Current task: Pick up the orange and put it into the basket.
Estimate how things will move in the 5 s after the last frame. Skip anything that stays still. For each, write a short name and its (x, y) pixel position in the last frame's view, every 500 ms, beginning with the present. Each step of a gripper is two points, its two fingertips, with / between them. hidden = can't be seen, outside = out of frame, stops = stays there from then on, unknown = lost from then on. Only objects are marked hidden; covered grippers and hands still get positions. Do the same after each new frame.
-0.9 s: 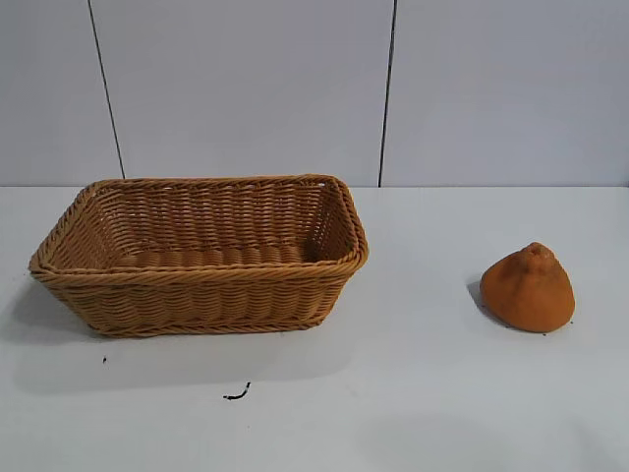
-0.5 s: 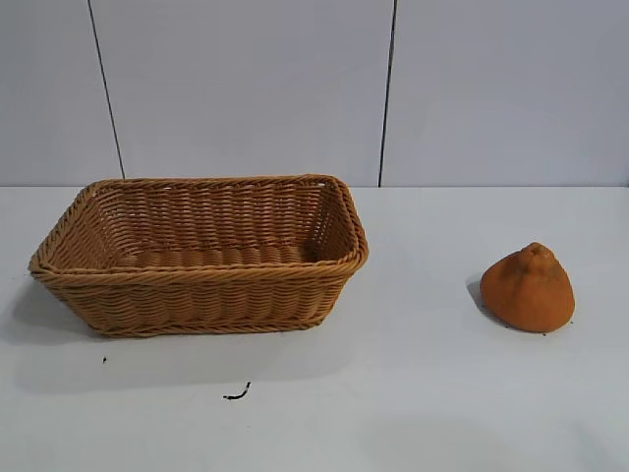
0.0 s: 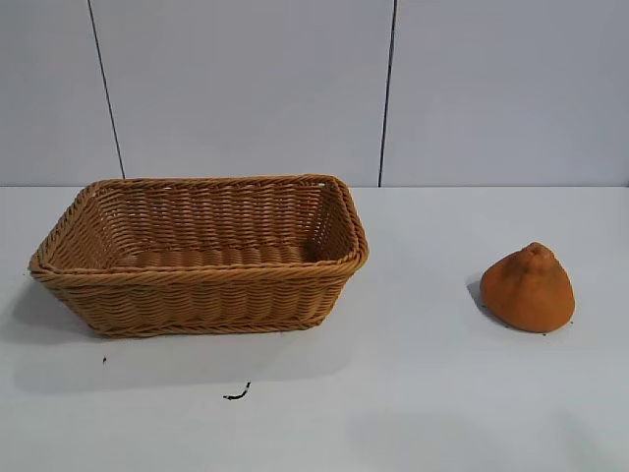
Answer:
orange: (528, 290) (528, 290) (528, 290) (528, 290) (528, 289) (531, 265) (523, 162) (457, 120) (342, 176) (233, 231) (237, 249)
black robot gripper: outside outside (556, 75)/(627, 79) (526, 175)/(611, 182) (502, 275)/(585, 279) (518, 279)/(564, 262) (512, 174)/(554, 153) (444, 135)/(488, 109) (333, 191)/(370, 168) (225, 243)/(258, 224) (191, 200)/(275, 188)

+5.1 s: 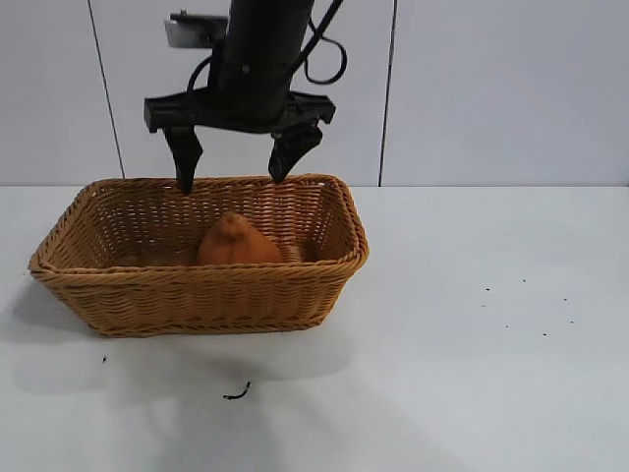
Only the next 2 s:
black robot gripper: (186, 193)/(277, 182) (303, 126)/(387, 125) (437, 105)/(520, 111) (512, 121)/(592, 132) (618, 175)/(627, 187)

